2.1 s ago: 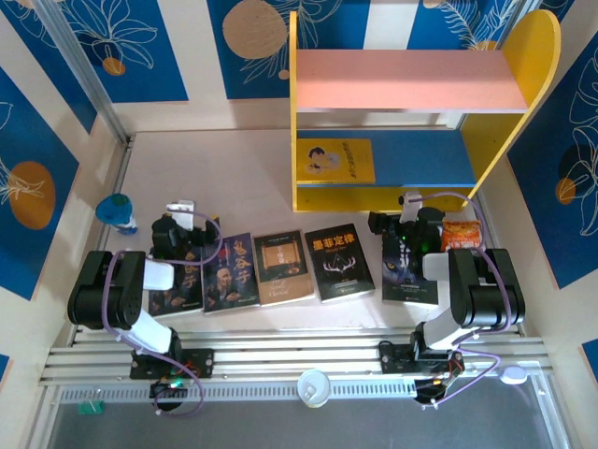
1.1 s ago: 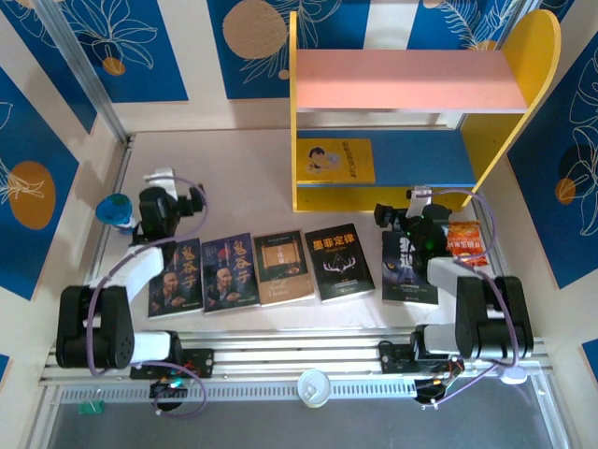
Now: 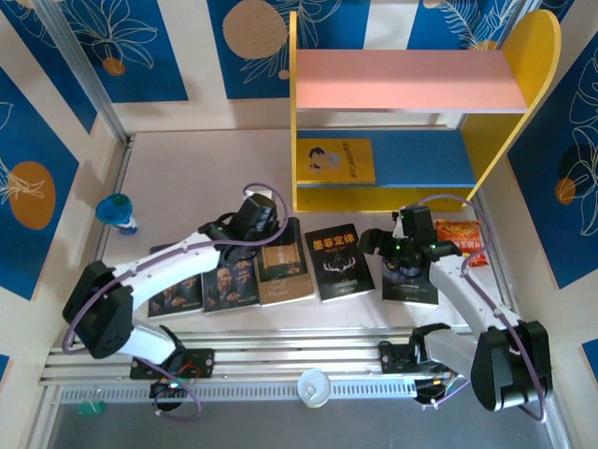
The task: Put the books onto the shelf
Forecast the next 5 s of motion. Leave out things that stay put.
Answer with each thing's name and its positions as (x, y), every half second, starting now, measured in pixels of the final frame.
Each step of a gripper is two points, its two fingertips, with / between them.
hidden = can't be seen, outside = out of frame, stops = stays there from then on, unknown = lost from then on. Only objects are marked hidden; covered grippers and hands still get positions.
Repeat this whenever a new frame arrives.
tan book: (283, 268) (283, 268) (283, 268) (283, 268) (277, 266) (275, 266) (278, 266) (282, 266) (278, 266) (272, 266) (269, 267)
navy book with sage portrait: (230, 272) (230, 272) (230, 272) (230, 272) (224, 273) (219, 273) stops
dark book with sage portrait: (176, 278) (176, 278) (176, 278) (176, 278) (170, 279) (165, 280) stops
robot's left gripper: (262, 228)/(294, 227) (295, 246)/(326, 247) (300, 255)/(330, 255) (291, 262)/(321, 260) (276, 259)/(305, 254) (260, 256)/(289, 253) (288, 254)/(317, 251) (308, 262)/(337, 260) (306, 263)/(336, 261) (293, 264)/(325, 265) (302, 261)/(334, 261)
robot's right gripper: (364, 243)/(389, 251) (350, 249)/(371, 256) (350, 251)/(370, 259) stops

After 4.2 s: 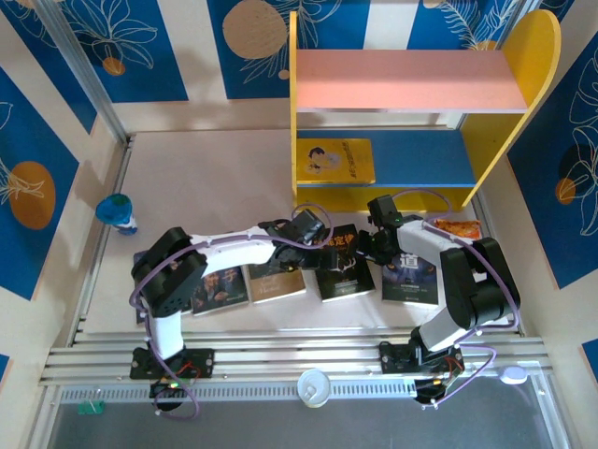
black book with antlers: (339, 262) (339, 262) (339, 262) (339, 262) (340, 261) (340, 261) (341, 260) (336, 255) (331, 253) (327, 253) (317, 234)
robot's left gripper: (299, 264)/(330, 264) (296, 261)/(327, 263) (307, 260)/(338, 260) (309, 260)/(340, 259) (316, 258)/(345, 255) (318, 254)/(344, 249) (318, 252)/(341, 247) (324, 251)/(345, 249) (320, 248)/(332, 248) (321, 247)/(325, 247) (309, 238)/(314, 238)
robot's right gripper: (352, 254)/(365, 259) (352, 254)/(365, 258) (352, 254)/(365, 258) (351, 253)/(364, 258) (351, 254)/(363, 258) (351, 254)/(362, 258) (352, 253)/(362, 257) (340, 249)/(350, 253) (333, 246)/(346, 253) (333, 247)/(348, 254) (335, 228)/(351, 236)

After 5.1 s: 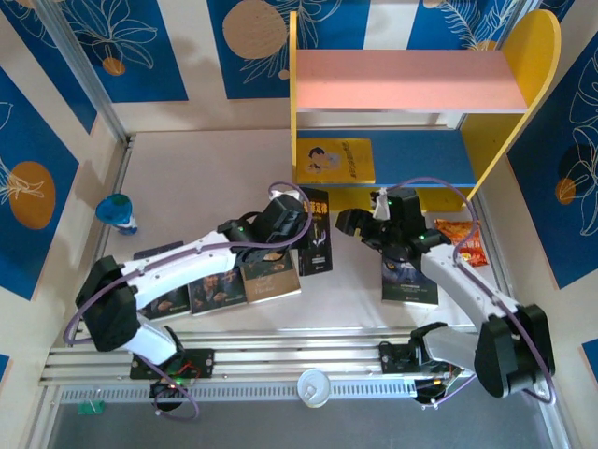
black book with antlers: (314, 230) (329, 207) (332, 187) (336, 171) (343, 170) (347, 171) (352, 170) (354, 165) (345, 162) (342, 157) (339, 155)
robot's left gripper: (308, 231)/(312, 231) (323, 209)/(327, 208) (323, 183)/(327, 181) (332, 177)/(336, 175) (339, 176)/(342, 174) (341, 178)/(344, 176) (339, 185)/(356, 176) (314, 190)/(337, 186) (265, 191)/(291, 190) (260, 195)/(286, 194) (259, 198)/(285, 197)
robot's right gripper: (336, 222)/(352, 231) (361, 199)/(375, 212) (363, 210)/(371, 230) (357, 201)/(363, 221) (364, 194)/(365, 208) (368, 200)/(368, 205) (380, 191)/(381, 193) (382, 182)/(383, 183) (379, 169)/(381, 169) (375, 163)/(377, 164) (371, 159)/(372, 160)

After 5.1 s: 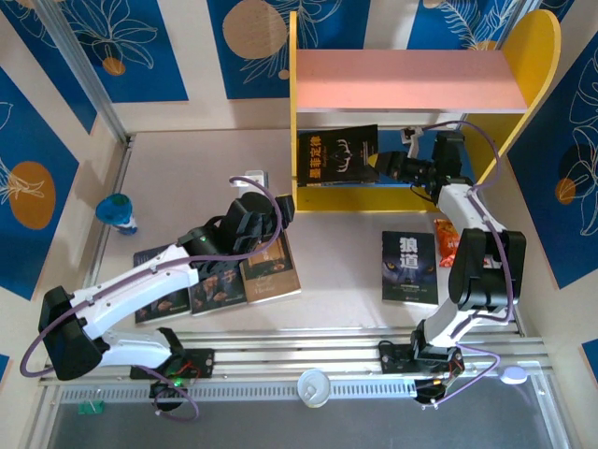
robot's right gripper: (370, 160)/(371, 160) (366, 160)/(370, 163) (367, 161)/(376, 165) (367, 162)/(377, 166) (363, 162)/(374, 166) (362, 159)/(373, 163) (362, 158)/(373, 163) (361, 157)/(372, 162) (361, 156)/(372, 161) (365, 165)/(376, 171) (366, 166)/(378, 172)

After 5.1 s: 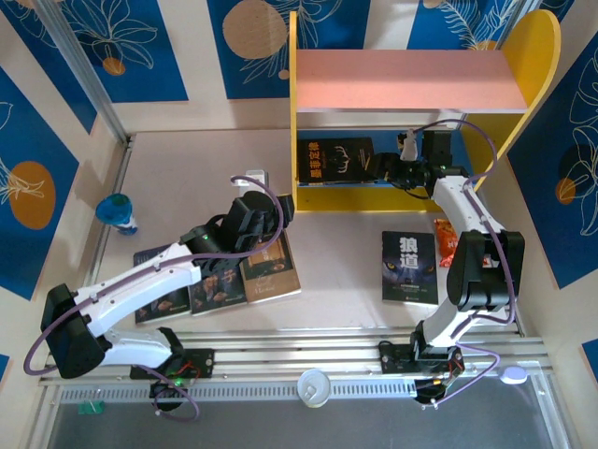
robot's left gripper: (258, 197)/(284, 196) (258, 197)/(284, 196) (258, 197)/(284, 196) (258, 197)/(284, 196) (258, 197)/(284, 196) (258, 197)/(284, 196) (257, 197)/(284, 196) (256, 196)/(283, 196) (265, 205)/(291, 207) (282, 222)/(306, 224) (284, 227)/(308, 229)
robot's right gripper: (366, 167)/(378, 172) (363, 168)/(375, 174) (363, 168)/(375, 173) (362, 166)/(374, 172) (362, 165)/(374, 171) (361, 165)/(373, 170) (361, 163)/(373, 169) (366, 162)/(378, 168) (381, 206)/(399, 213) (384, 237)/(404, 247) (375, 249)/(395, 258)

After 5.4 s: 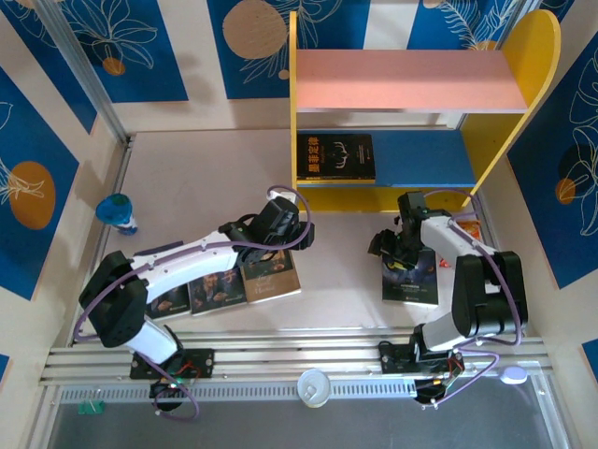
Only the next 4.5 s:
dark book with wolf face: (409, 267) (387, 259) (363, 253) (361, 252) (359, 251) (352, 251) (346, 250) (344, 250) (338, 250) (335, 250)
robot's left gripper: (284, 227)/(308, 229) (283, 228)/(306, 230) (281, 226)/(305, 228) (284, 228)/(307, 230) (298, 244)/(320, 245) (310, 246)/(331, 245) (310, 248)/(331, 248) (310, 251)/(331, 250) stops
robot's right gripper: (374, 254)/(395, 263) (361, 254)/(383, 260) (330, 247)/(350, 252) (339, 237)/(359, 244) (370, 239)/(390, 248) (365, 245)/(384, 254) (354, 246)/(373, 253) (351, 248)/(369, 254) (351, 252)/(365, 255) (351, 253)/(360, 254)

